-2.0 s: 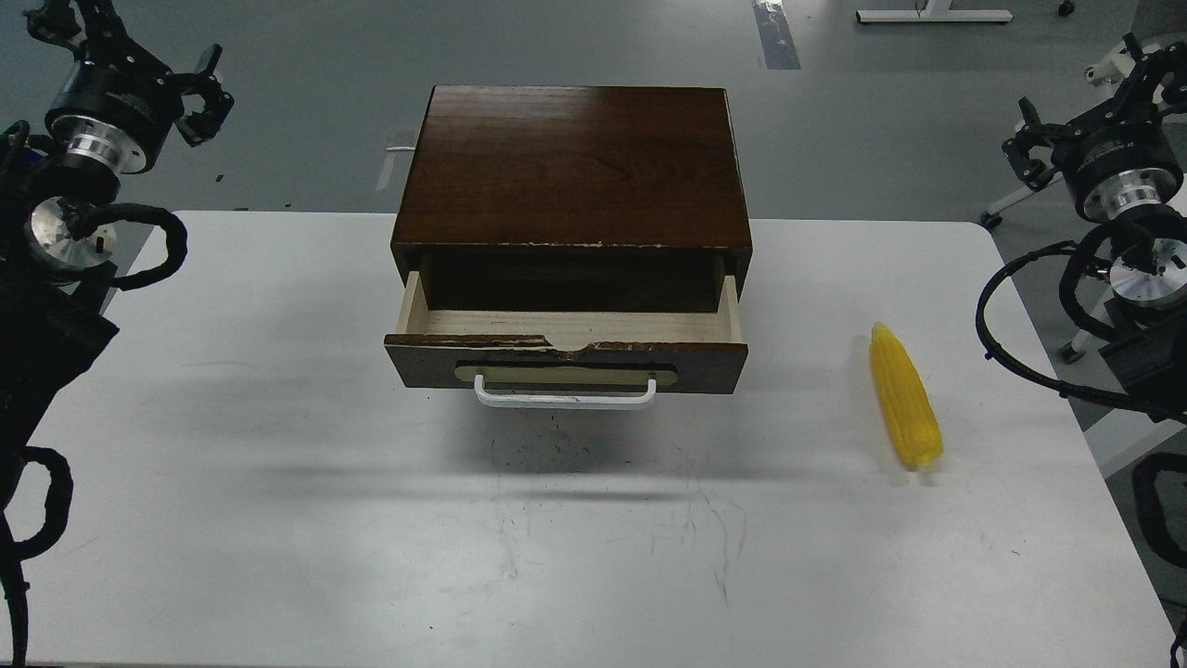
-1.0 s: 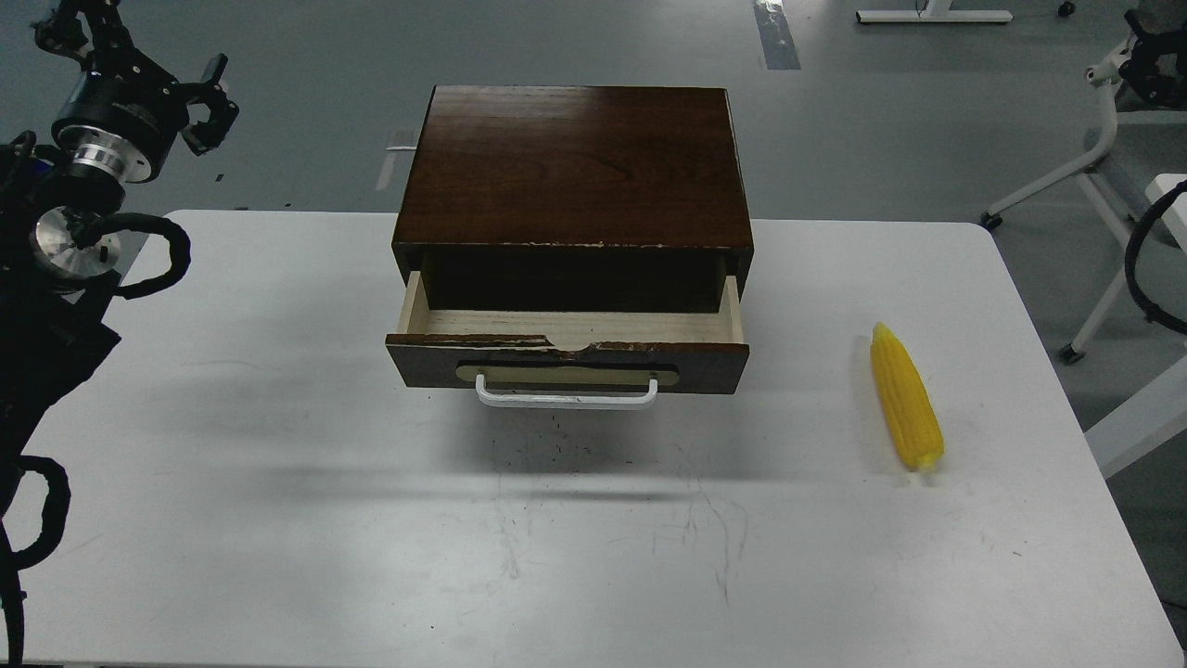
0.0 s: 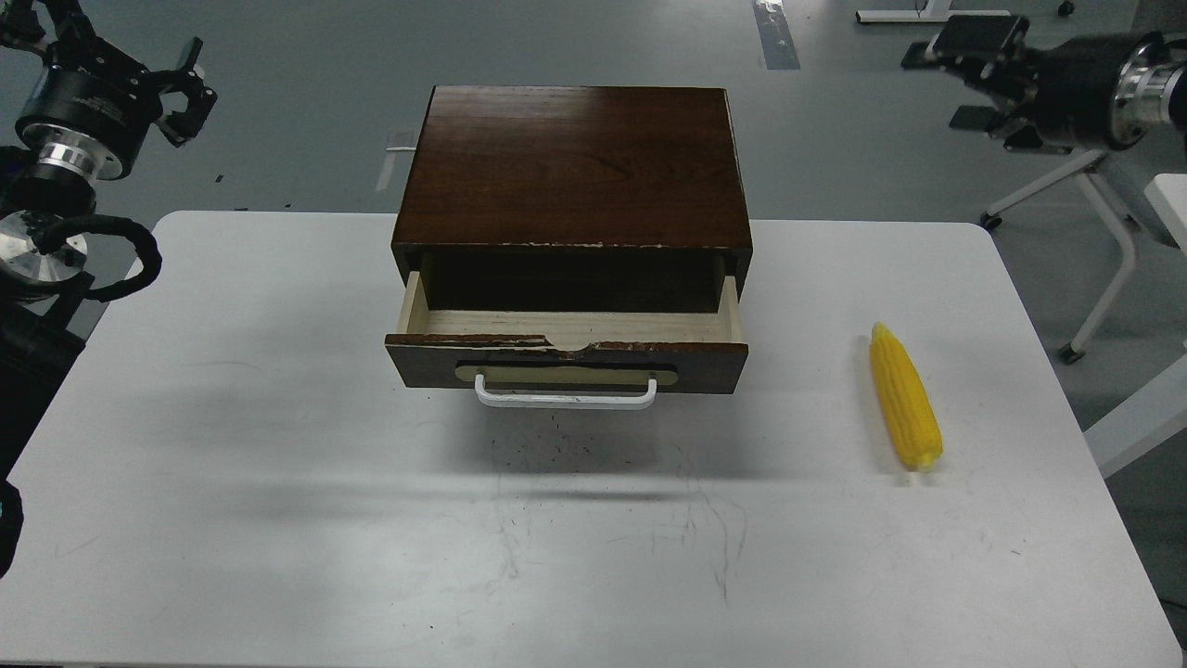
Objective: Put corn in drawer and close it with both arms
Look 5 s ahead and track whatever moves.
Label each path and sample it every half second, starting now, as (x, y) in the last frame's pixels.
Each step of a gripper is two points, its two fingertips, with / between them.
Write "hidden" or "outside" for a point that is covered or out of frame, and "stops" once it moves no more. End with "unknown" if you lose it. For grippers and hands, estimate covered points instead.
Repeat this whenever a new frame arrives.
yellow corn cob: (905, 397) (905, 397) (905, 397) (911, 392) (897, 156) (695, 98) (572, 199) (572, 270) (593, 291) (612, 287) (614, 282)
robot's left gripper: outside/(180, 34) (77, 1)/(176, 67) (64, 35)/(161, 97) (68, 43)/(164, 105) (57, 40)/(154, 103) (57, 40)/(154, 103) (21, 31)/(120, 99) (9, 28)/(110, 96) outside/(94, 92) outside/(45, 35) outside
robot's right gripper: (906, 63)/(951, 120) (867, 318)/(938, 323) (891, 404)/(957, 402) (905, 412)/(922, 411) (932, 244)/(932, 244) (701, 76)/(701, 76) (592, 241)/(592, 241) (617, 291)/(619, 267) (621, 322)/(630, 262) (556, 261)/(584, 182) outside

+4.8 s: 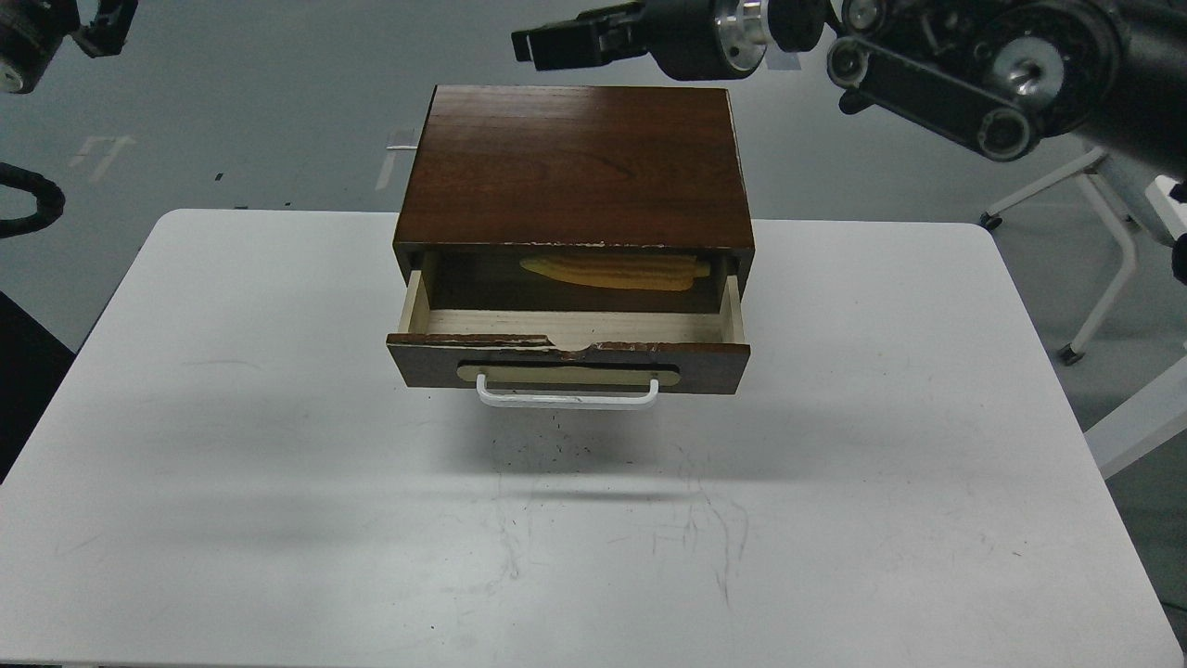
yellow corn cob: (616, 271) (612, 300) (612, 294) (612, 290) (612, 288) (612, 286) (611, 278) (610, 260) hidden hidden hidden
wooden drawer with white handle: (568, 327) (568, 327) (568, 327) (568, 327) (568, 327) (568, 327) (568, 318) (569, 294) (569, 270) (570, 258) (571, 253)
robot's left gripper: outside outside (630, 146)/(630, 146) (687, 383)/(687, 383) (599, 441)/(599, 441) (573, 410)/(573, 410) (557, 391)/(557, 391) (530, 360)/(530, 360) (525, 332)/(525, 332) (518, 323)/(518, 323) (521, 318)/(521, 318)
robot's right gripper: (516, 66)/(589, 41) outside outside outside/(1115, 55) outside/(1121, 52) outside/(1114, 86) outside/(1113, 97) outside/(1120, 90) outside/(1117, 107) outside/(1120, 120) outside/(1123, 123)

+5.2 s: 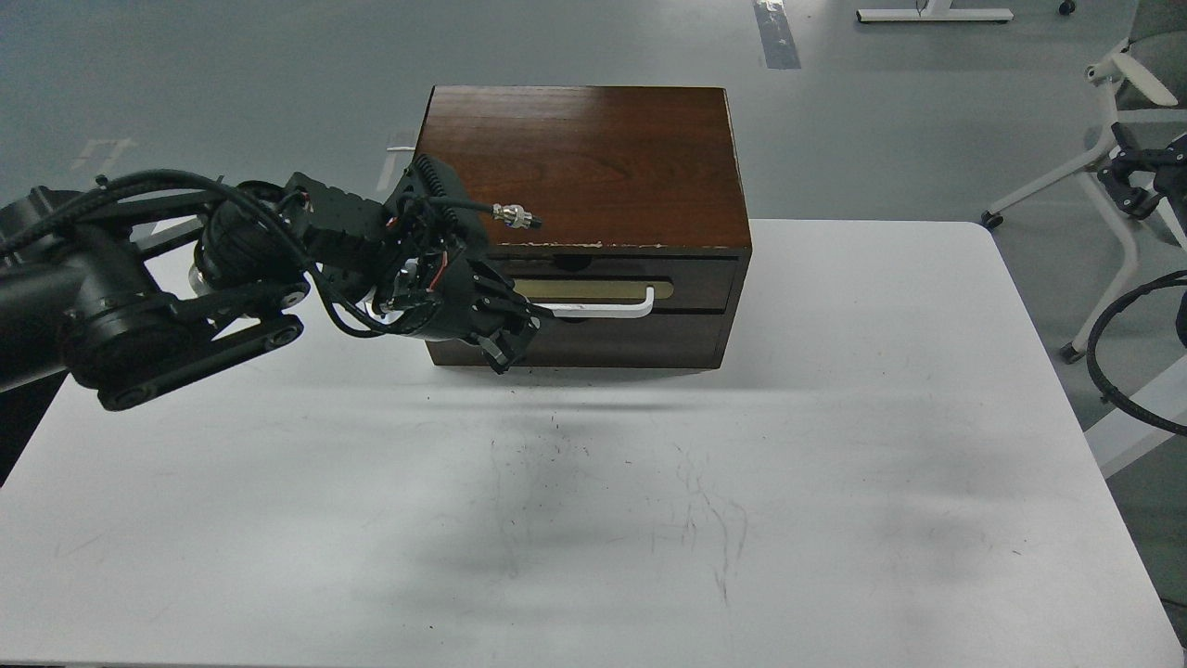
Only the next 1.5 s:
robot's left gripper: (545, 320)/(545, 320) outside/(499, 17) outside outside/(146, 43)
robot's right gripper: outside/(1125, 123) outside/(1145, 82) outside/(1146, 58) outside/(1167, 51)

